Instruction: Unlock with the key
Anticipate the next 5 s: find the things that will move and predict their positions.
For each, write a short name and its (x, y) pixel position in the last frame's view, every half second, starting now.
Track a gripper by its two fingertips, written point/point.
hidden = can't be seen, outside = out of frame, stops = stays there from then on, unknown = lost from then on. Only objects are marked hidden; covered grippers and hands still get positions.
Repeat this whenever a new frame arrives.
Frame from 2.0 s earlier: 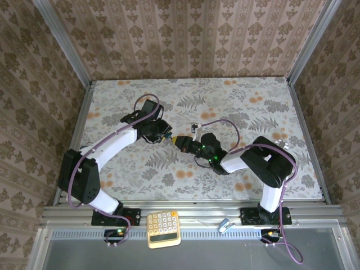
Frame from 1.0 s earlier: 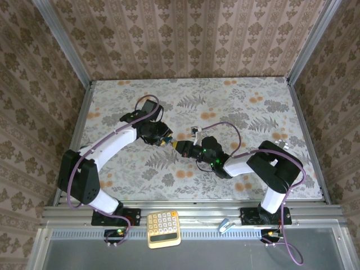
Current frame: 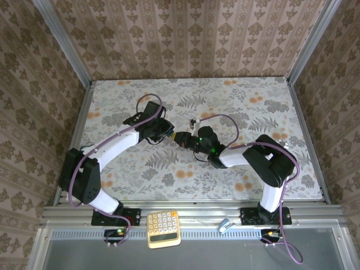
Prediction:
blue padlock: (169, 132) (172, 128) (173, 123) (173, 121) (171, 125) (170, 130) (170, 130) (173, 130) (171, 124) (169, 121) (166, 126)
small keys on a ring: (173, 137) (176, 133) (178, 128) (177, 126) (176, 130) (174, 135) (175, 136) (177, 135) (174, 131) (172, 128) (169, 132)
robot's left gripper: (168, 134)/(172, 130) (172, 130)/(176, 126) (174, 124)/(176, 120) (174, 120)/(176, 116) (172, 125)/(175, 121) (171, 131)/(175, 127) (171, 132)/(175, 128) (174, 131)/(178, 128) (171, 122)/(174, 118) (169, 122)/(172, 118) (166, 126)/(169, 122)
robot's right gripper: (173, 136)/(173, 136) (176, 132)/(177, 132) (177, 126)/(177, 127) (177, 123)/(177, 123) (175, 128)/(176, 128) (174, 135)/(175, 135) (174, 135)/(175, 135) (176, 134)/(176, 134) (174, 125)/(174, 126) (171, 125)/(172, 126) (168, 129)/(169, 130)

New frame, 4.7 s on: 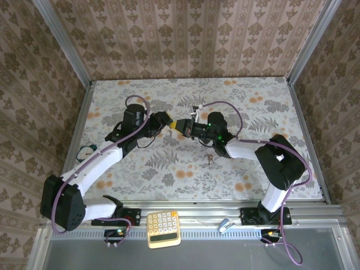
blue padlock: (168, 120) (165, 130) (168, 134) (167, 134) (167, 134) (167, 135) (167, 134) (168, 130) (167, 128) (168, 129) (169, 130)
small keys on a ring: (171, 128) (168, 137) (172, 140) (172, 140) (172, 140) (171, 141) (171, 140) (172, 137) (171, 134) (173, 135) (174, 136)
robot's left gripper: (168, 122)/(171, 118) (166, 131)/(169, 127) (167, 133)/(170, 129) (167, 135)/(170, 131) (167, 135)/(171, 131) (166, 135)/(170, 131) (166, 136)/(169, 132) (168, 131)/(172, 127) (167, 128)/(170, 123) (169, 131)/(172, 127) (169, 130)/(172, 126)
robot's right gripper: (170, 126)/(171, 126) (167, 135)/(170, 135) (175, 147)/(180, 147) (174, 139)/(177, 139) (172, 139)/(175, 139) (172, 140)/(172, 140) (172, 141)/(172, 141) (173, 135)/(173, 135) stops

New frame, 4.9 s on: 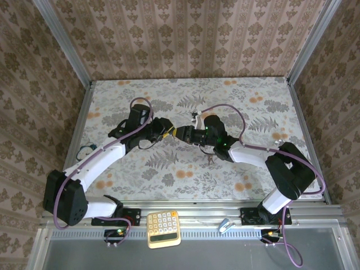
blue padlock: (169, 130) (168, 131) (168, 132) (168, 133) (168, 134) (170, 132) (173, 132) (171, 136) (171, 138) (170, 137) (163, 135)
robot's left gripper: (169, 130)/(172, 126) (166, 124)/(169, 120) (167, 129)/(170, 125) (167, 134)/(170, 130) (170, 134)/(173, 130) (169, 133)/(173, 127) (158, 127)/(165, 122) (158, 133)/(165, 128) (158, 137)/(163, 134) (140, 140)/(146, 135) (139, 143)/(146, 138)
robot's right gripper: (173, 132)/(175, 133) (170, 127)/(170, 127) (172, 133)/(176, 134) (171, 139)/(177, 138) (170, 136)/(174, 135) (171, 134)/(173, 134) (175, 139)/(176, 138) (173, 143)/(174, 142) (176, 143)/(177, 142) (174, 142)/(175, 141) (164, 138)/(166, 138)

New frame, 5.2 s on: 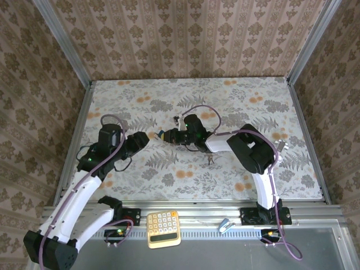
small keys on a ring: (210, 160) (210, 160) (210, 160) (210, 160) (210, 160) (210, 160) (210, 160) (208, 155) (199, 145) (192, 140) (191, 140)
robot's left gripper: (140, 143)/(147, 138) (142, 142)/(149, 137) (144, 141)/(151, 136) (156, 145)/(163, 140) (164, 148)/(172, 144) (167, 149)/(175, 145) (167, 148)/(175, 144) (167, 149)/(175, 145) (174, 145)/(179, 142) (185, 140)/(191, 138) (189, 139)/(190, 139)
robot's right gripper: (162, 137)/(163, 138) (162, 138)/(164, 139) (172, 140)/(176, 141) (192, 138)/(197, 138) (209, 149)/(215, 150) (210, 153)/(215, 153) (211, 156)/(211, 156) (208, 155)/(209, 155) (202, 142)/(202, 142) (194, 139)/(195, 139) (194, 139)/(195, 139)

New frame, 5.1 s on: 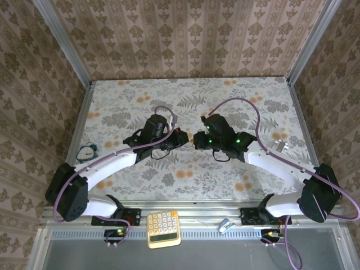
small keys on a ring: (191, 140) (190, 140) (185, 136) (188, 137) (190, 138) (191, 138) (191, 138) (188, 136) stops
robot's left gripper: (189, 139)/(190, 139) (188, 138)/(188, 138) (183, 133)/(183, 133) (188, 134)/(188, 134) (189, 132)/(189, 132) (187, 128)/(187, 128) (181, 128)/(185, 127) (182, 126)/(186, 125) (186, 125)/(186, 125) (185, 128)/(185, 128) (185, 129)/(186, 129)
robot's right gripper: (194, 139)/(195, 139) (193, 138)/(197, 138) (194, 133)/(198, 133) (190, 131)/(193, 131) (189, 133)/(191, 132) (188, 134)/(189, 134) (191, 135)/(192, 135) (190, 133)/(190, 133) (189, 131)/(189, 131) (190, 132)/(192, 132) (190, 132)/(192, 132)

